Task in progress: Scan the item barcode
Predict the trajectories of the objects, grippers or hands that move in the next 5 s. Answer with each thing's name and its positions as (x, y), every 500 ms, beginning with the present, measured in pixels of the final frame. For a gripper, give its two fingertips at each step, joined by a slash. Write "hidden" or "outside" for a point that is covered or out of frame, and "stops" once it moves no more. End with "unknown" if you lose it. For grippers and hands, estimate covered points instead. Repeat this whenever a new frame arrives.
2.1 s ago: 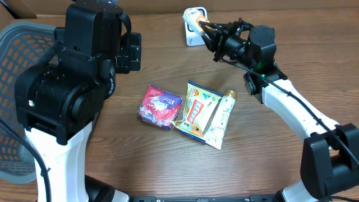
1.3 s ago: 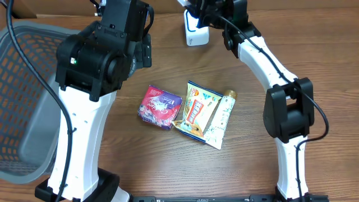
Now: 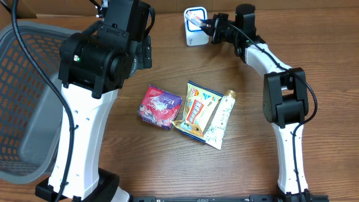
white tube with gold cap: (220, 121) (220, 121) (220, 121) (220, 121) (220, 121) (220, 121) (220, 121) (220, 121) (220, 121) (220, 121) (222, 113)
robot's left gripper: (97, 49)/(137, 49) (98, 47)/(138, 47) (102, 40)/(142, 38) (109, 44)/(149, 42) (107, 40)/(147, 38) (85, 48)/(125, 44) (66, 50)/(104, 41) (66, 50)/(104, 41) (69, 50)/(107, 41) stops
robot's right gripper: (198, 21)/(197, 22) (204, 22)/(204, 23) (346, 55)/(347, 56) outside (308, 54)/(330, 77) (223, 85)/(248, 97) (217, 114)/(248, 114) (203, 155)/(230, 146) (209, 149)/(227, 133) (213, 144)/(226, 128) (218, 142)/(219, 141)

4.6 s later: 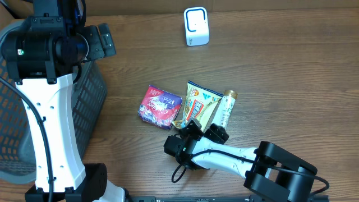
white tube with gold cap: (220, 121) (222, 112) (222, 113) (222, 114) (222, 114) (222, 114) (220, 112) (217, 109) (210, 102) (188, 89) (175, 103)
yellow snack bag: (197, 111) (197, 111) (196, 111) (196, 111) (196, 111) (196, 111) (195, 112) (193, 113) (192, 115) stops
robot's left gripper: (70, 51)/(107, 41) (70, 53)/(107, 44) (70, 53)/(107, 44) (70, 54)/(107, 45) (70, 55)/(108, 46) (71, 60)/(108, 52) (71, 62)/(108, 54) stops
robot's right gripper: (213, 144)/(225, 130) (219, 142)/(219, 142) (211, 139)/(216, 136) (202, 102)/(229, 110) (220, 83)/(241, 95) (224, 86)/(241, 94) (231, 86)/(240, 90) (224, 89)/(234, 93) (217, 70)/(226, 71) (191, 65)/(197, 60) (176, 85)/(180, 78)

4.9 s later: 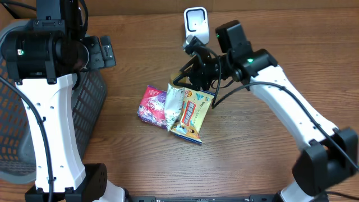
white tube with gold cap: (175, 102) (177, 111) (181, 107) (188, 97) (199, 88) stops
yellow snack bag: (192, 115) (191, 125) (192, 126) (193, 126) stops
robot's left gripper: (70, 62)/(108, 55) (70, 63)/(108, 55) (70, 63)/(108, 55) (67, 63)/(105, 55) (66, 63)/(104, 55) (66, 63)/(105, 55) (66, 63)/(104, 55) (66, 63)/(104, 55) (66, 63)/(105, 55) (65, 54)/(104, 46) (64, 51)/(103, 42)
robot's right gripper: (176, 83)/(179, 75) (178, 92)/(181, 85) (183, 91)/(184, 82) (208, 85)/(216, 63) (200, 56)/(200, 56) (184, 68)/(184, 68) (184, 78)/(184, 78) (183, 88)/(183, 88) (192, 81)/(212, 74) (189, 97)/(211, 81) (202, 88)/(223, 71)

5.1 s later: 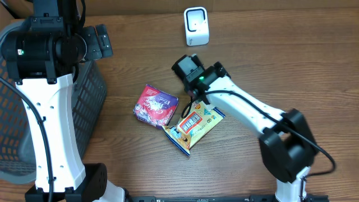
white tube with gold cap: (199, 88) (199, 87) (200, 86) (201, 86) (204, 90) (208, 96) (232, 102) (232, 102) (232, 101) (206, 111) (194, 114)
yellow snack bag: (194, 124) (194, 124) (194, 125) (194, 126) (195, 126) (195, 126) (195, 126) (195, 126) (195, 126) (177, 139) (166, 148)
robot's left gripper: (64, 51)/(103, 42) (64, 50)/(102, 42) (63, 51)/(101, 42) (62, 51)/(100, 43) (62, 51)/(101, 43) (62, 51)/(100, 43) (62, 51)/(100, 43) (62, 51)/(100, 43) (60, 51)/(99, 43) (58, 52)/(97, 43) (59, 58)/(98, 48)
robot's right gripper: (201, 90)/(222, 74) (190, 101)/(206, 82) (194, 102)/(206, 86) (202, 94)/(203, 93) (204, 91)/(204, 91) (201, 90)/(201, 90) (198, 107)/(216, 94) (217, 107)/(231, 98) (232, 104)/(234, 102) (210, 118)/(211, 117) (196, 105)/(196, 105)

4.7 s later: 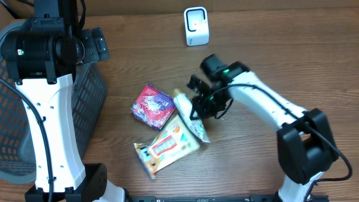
white tube with gold cap: (191, 117) (195, 112) (199, 109) (193, 116) (203, 117) (203, 117) (203, 117) (203, 118) (205, 118) (212, 121) (220, 123)
robot's left gripper: (58, 55)/(97, 47) (59, 59)/(98, 49) (60, 62)/(98, 52) (60, 63)/(98, 52) stops
robot's right gripper: (192, 118)/(193, 118) (196, 108)/(197, 108) (201, 111)/(201, 112) (196, 116)/(200, 120) (207, 116)/(216, 123) (223, 105)/(223, 105) (196, 113)/(196, 113) (193, 115)/(193, 115) (194, 122)/(194, 122) (204, 125)/(204, 125) (200, 120)/(215, 120)

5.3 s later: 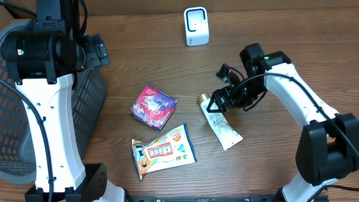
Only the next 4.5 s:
white tube with gold cap: (220, 123) (220, 123) (220, 123) (215, 126) (211, 129) (208, 132) (211, 133) (211, 124) (208, 109) (210, 93)
robot's right gripper: (209, 112)/(226, 107) (214, 113)/(228, 103) (211, 120)/(223, 113) (209, 125)/(216, 120) (205, 125)/(214, 120) (205, 128)/(205, 127) (204, 131)/(205, 131) (210, 122)/(211, 122) (204, 103)/(205, 103) (205, 95)/(205, 95)

